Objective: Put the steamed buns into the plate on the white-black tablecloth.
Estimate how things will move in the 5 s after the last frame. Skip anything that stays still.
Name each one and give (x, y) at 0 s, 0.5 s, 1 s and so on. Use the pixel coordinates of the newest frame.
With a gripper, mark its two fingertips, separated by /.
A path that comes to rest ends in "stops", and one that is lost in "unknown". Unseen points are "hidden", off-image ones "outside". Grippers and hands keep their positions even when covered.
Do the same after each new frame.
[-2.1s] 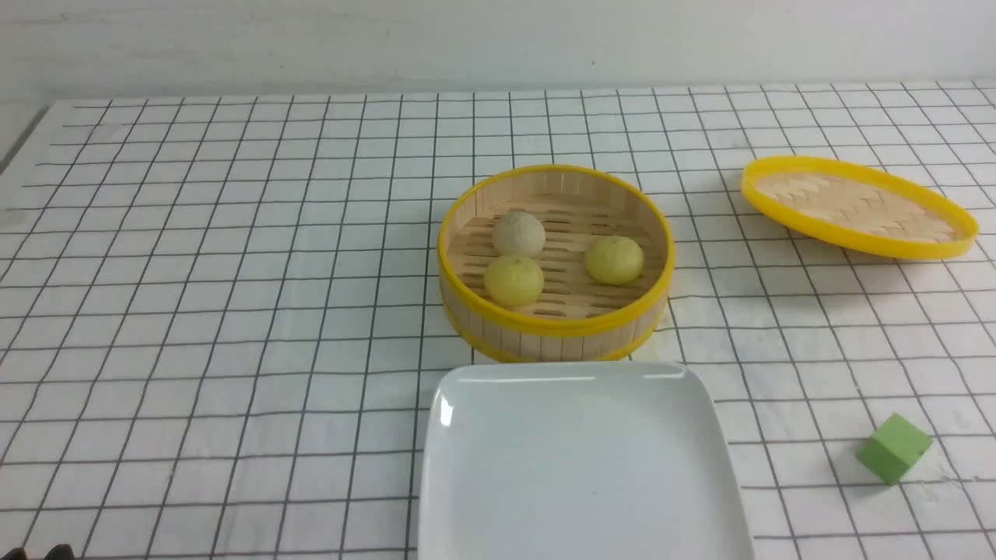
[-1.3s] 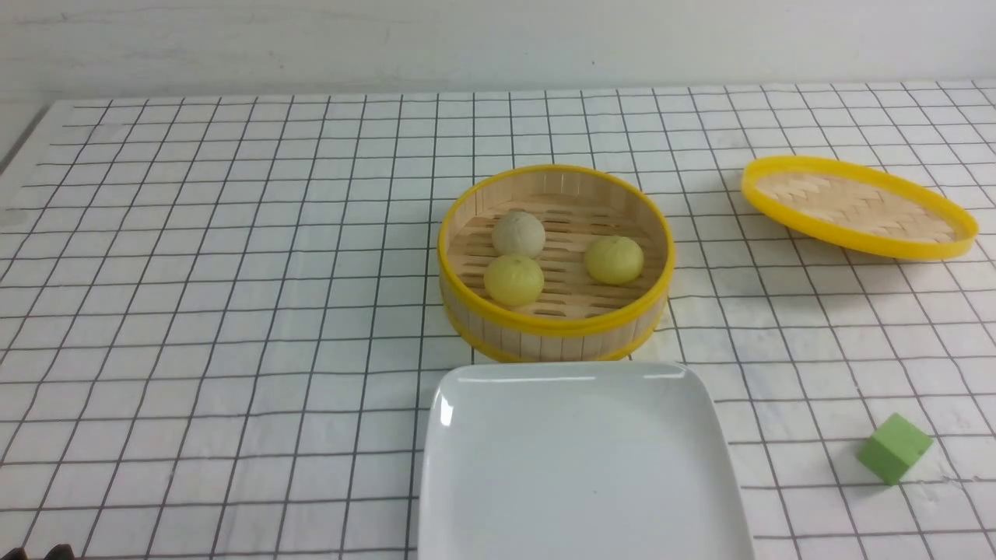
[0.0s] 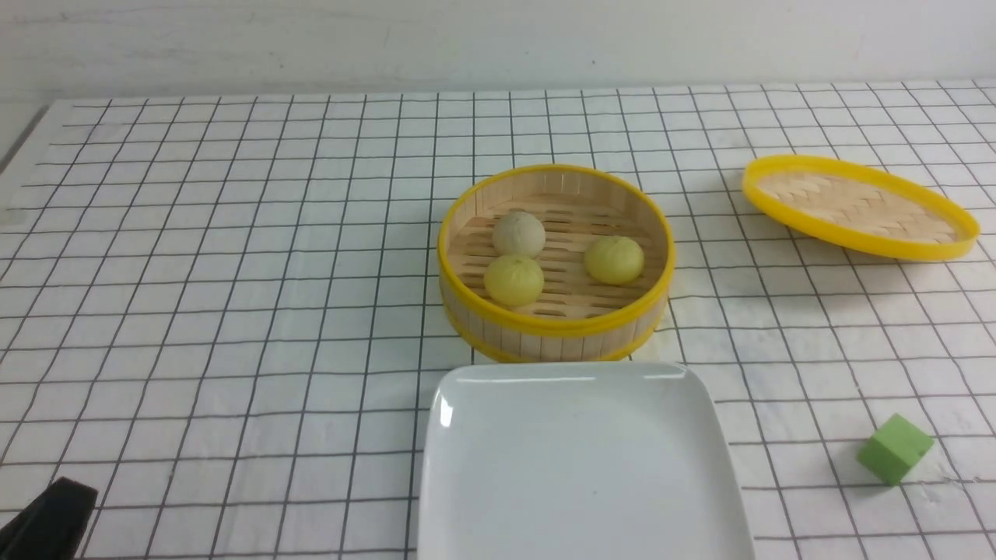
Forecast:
yellow steamed bun: (615, 260) (615, 260) (615, 260) (616, 261) (661, 244) (645, 446) (644, 460) stops
yellow steamed bun: (514, 280) (514, 280) (514, 280) (514, 280) (514, 280) (514, 280) (514, 280) (514, 280) (514, 280) (494, 288) (437, 351)
robot's left gripper: (65, 514)/(74, 495) outside outside outside outside outside outside/(128, 558) (347, 339)/(353, 338) (480, 247)/(528, 244) (500, 256)/(503, 256) (456, 388)/(460, 388)
robot's right gripper: outside outside (668, 289)/(697, 285) (611, 258)/(631, 250) (667, 256)/(669, 255) (629, 444)/(661, 430) (946, 461)/(946, 461) outside outside stops

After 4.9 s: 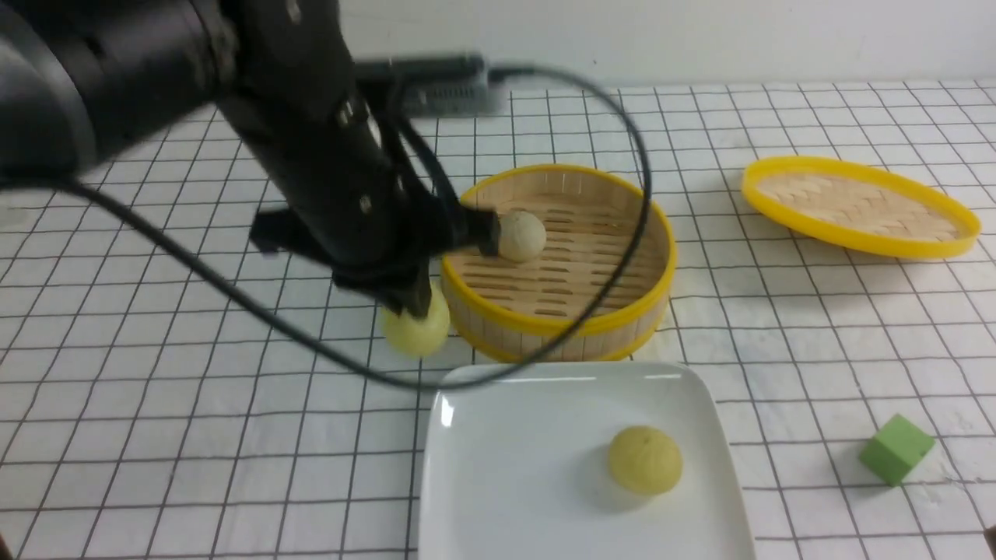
yellow steamed bun: (416, 322) (502, 439) stops
white steamed bun: (518, 235) (518, 235) (518, 235) (518, 235) (492, 197) (407, 117) (496, 471) (500, 536) stops
robot's left gripper: (419, 300)/(422, 300) (482, 423)/(520, 427) (502, 226)/(504, 226) (505, 221)/(550, 217) (514, 215)/(517, 215) (353, 203)/(360, 203) (483, 512)/(534, 517) (485, 511)/(547, 517) (513, 513)/(518, 514) (516, 511)/(517, 511) (504, 454)/(507, 454)
robot's right gripper: outside outside (985, 548)/(994, 544) (980, 543)/(993, 538) (976, 542)/(989, 537) (973, 545)/(988, 540) (973, 546)/(990, 540) outside outside outside outside

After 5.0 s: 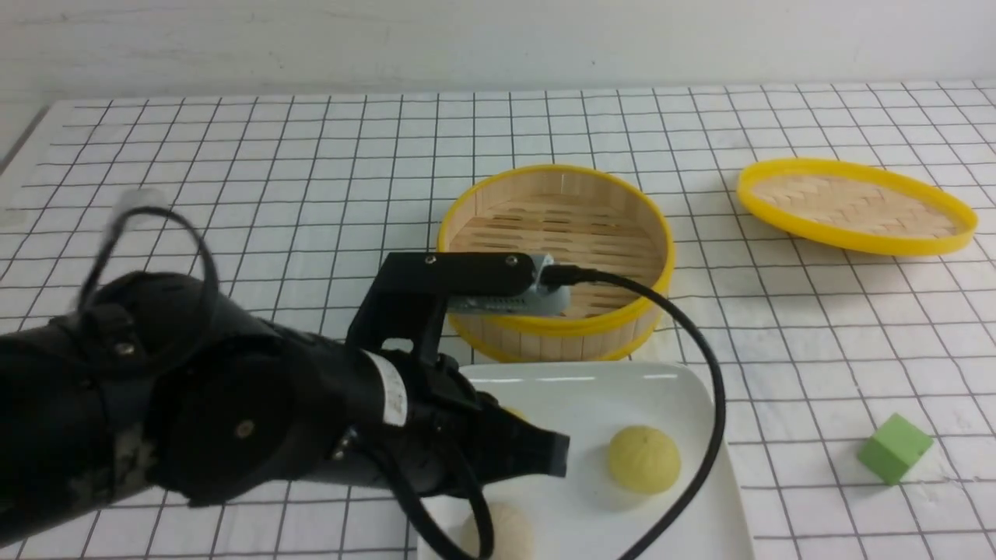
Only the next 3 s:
robot's left gripper: (504, 454)/(507, 454) (293, 478)/(296, 479) outside (242, 511)/(248, 514) (49, 556)/(59, 555) outside outside

